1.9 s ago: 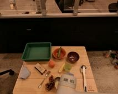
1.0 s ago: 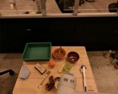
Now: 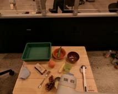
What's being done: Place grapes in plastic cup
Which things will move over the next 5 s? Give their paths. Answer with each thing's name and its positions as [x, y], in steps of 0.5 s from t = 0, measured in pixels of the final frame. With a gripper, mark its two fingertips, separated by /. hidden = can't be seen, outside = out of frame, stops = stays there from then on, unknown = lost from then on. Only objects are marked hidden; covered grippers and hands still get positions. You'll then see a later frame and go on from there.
robot's right gripper: [72, 88]/[55, 85] [72, 88]/[55, 85] [72, 88]/[55, 85] [70, 90]/[53, 87] [66, 93]/[49, 90] outside/[46, 91] outside/[43, 91] [57, 93]/[42, 90] [56, 92]/[41, 89] [55, 91]/[41, 87] [55, 91]/[42, 85]

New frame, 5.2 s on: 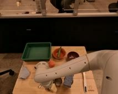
robot's right gripper: [55, 91]/[42, 85] [55, 92]/[43, 84] [54, 92]/[42, 83] [53, 92]/[42, 83] [53, 91]/[42, 82] [52, 91]/[42, 82] [53, 90]/[43, 81] [53, 89]/[45, 82] [51, 87]/[48, 84] [49, 87]/[49, 86] [49, 87]/[48, 86]

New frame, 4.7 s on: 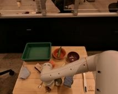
bunch of dark red grapes: [49, 85] [48, 85] [47, 85] [47, 84] [47, 82] [47, 80] [47, 78] [49, 74] [51, 71] [54, 69] [56, 67]
robot's right gripper: [49, 87]/[48, 86] [48, 87]/[48, 86] [47, 86]/[46, 86] [47, 85]/[46, 85] [46, 83]/[46, 83] [46, 81]/[46, 81] [47, 78]/[46, 78] [49, 75]/[48, 74] [51, 72]/[51, 71] [55, 69]/[54, 69] [57, 68]/[56, 67]

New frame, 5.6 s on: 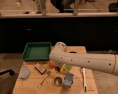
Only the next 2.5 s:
bunch of dark red grapes: [58, 65] [61, 64] [64, 63] [66, 63] [69, 63] [70, 63]
robot's right gripper: [58, 67]/[57, 66] [60, 66]/[59, 66] [63, 66]/[62, 66] [65, 65]/[65, 65] [68, 65]/[67, 65] [70, 66]/[69, 66]

